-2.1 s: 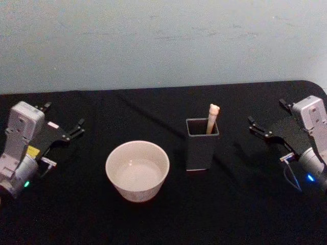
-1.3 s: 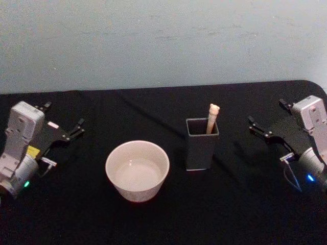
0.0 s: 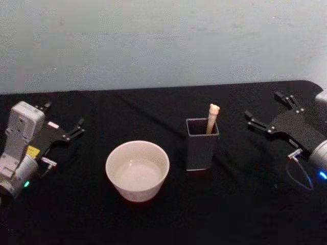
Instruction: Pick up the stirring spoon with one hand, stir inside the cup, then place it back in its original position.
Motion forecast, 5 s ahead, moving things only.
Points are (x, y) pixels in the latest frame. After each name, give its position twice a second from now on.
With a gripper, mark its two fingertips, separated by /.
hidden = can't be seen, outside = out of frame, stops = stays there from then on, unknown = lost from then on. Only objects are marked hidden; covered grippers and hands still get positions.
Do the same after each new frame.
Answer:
spoon with bear-topped handle: (208, 133) (208, 133) (208, 133) (208, 133) (208, 133) (208, 133) (209, 133) (210, 132) (211, 132) (209, 130) (212, 111)
robot's right gripper: (248, 114)/(277, 95) (230, 132)/(255, 110) (211, 127)/(235, 108) (203, 120)/(227, 102) (202, 117)/(226, 100) (203, 117)/(226, 100) (205, 114)/(222, 102) (212, 110)/(218, 106) (212, 110)/(217, 106) (211, 106)/(216, 102) (217, 85)/(223, 81)

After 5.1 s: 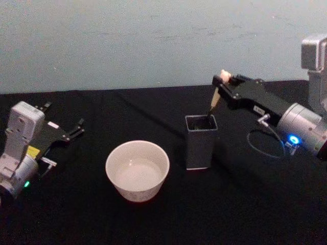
spoon with bear-topped handle: (212, 107) (195, 98) (178, 89) (158, 118) (145, 136) (137, 146) (129, 157) (133, 151) (147, 146) (145, 153) (132, 161)
robot's right gripper: (218, 77)/(224, 73) (215, 49)/(221, 46) (184, 59)/(190, 55) (156, 92)/(161, 87) (144, 122)/(149, 116) (134, 141)/(138, 135) (117, 144)/(121, 137) (119, 124)/(124, 118) (139, 120)/(144, 115) (144, 140)/(148, 134) (125, 151)/(129, 144)

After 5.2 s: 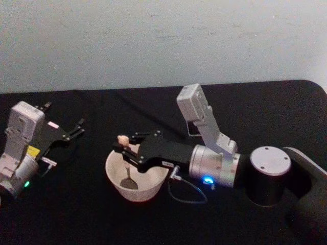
spoon with bear-topped handle: (127, 164) (137, 148) (149, 142) (144, 159) (131, 162) (133, 152) (146, 140) (137, 157) (125, 160) (128, 144) (143, 144)
robot's right gripper: (118, 144)/(122, 138) (124, 123)/(129, 118) (144, 117)/(149, 112) (143, 142)/(147, 136) (123, 145)/(127, 139) (122, 125)/(127, 120) (141, 118)/(146, 113) (137, 138)/(142, 132) (118, 137)/(123, 131) (119, 121)/(124, 116) (136, 120)/(140, 116)

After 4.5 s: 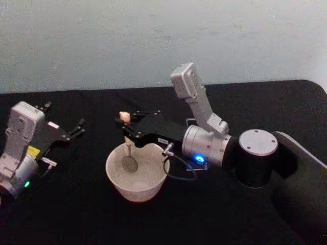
spoon with bear-topped handle: (128, 144) (143, 144) (141, 155) (140, 151) (144, 139) (155, 118) (172, 96) (195, 88) (213, 91) (214, 103) (211, 116)
robot's right gripper: (119, 121)/(124, 116) (136, 120)/(140, 116) (136, 133)/(140, 128) (134, 126)/(139, 121) (139, 115)/(144, 111) (153, 90)/(159, 86) (173, 67)/(180, 64) (200, 56)/(206, 53) (222, 59)/(227, 57) (219, 74)/(225, 72) (213, 91)/(218, 89)

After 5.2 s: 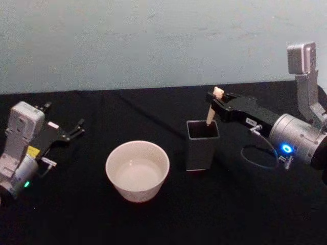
spoon with bear-topped handle: (209, 121) (207, 128) (206, 131) (208, 133) stops
robot's right gripper: (212, 95)/(217, 93) (209, 104)/(215, 102) (209, 108)/(215, 106) (212, 110)/(218, 108) (213, 110)/(218, 108) (211, 110)/(219, 107) (204, 112)/(224, 105) (207, 99)/(233, 92) (237, 77)/(270, 71) (234, 121)/(264, 112) (233, 124)/(263, 116)

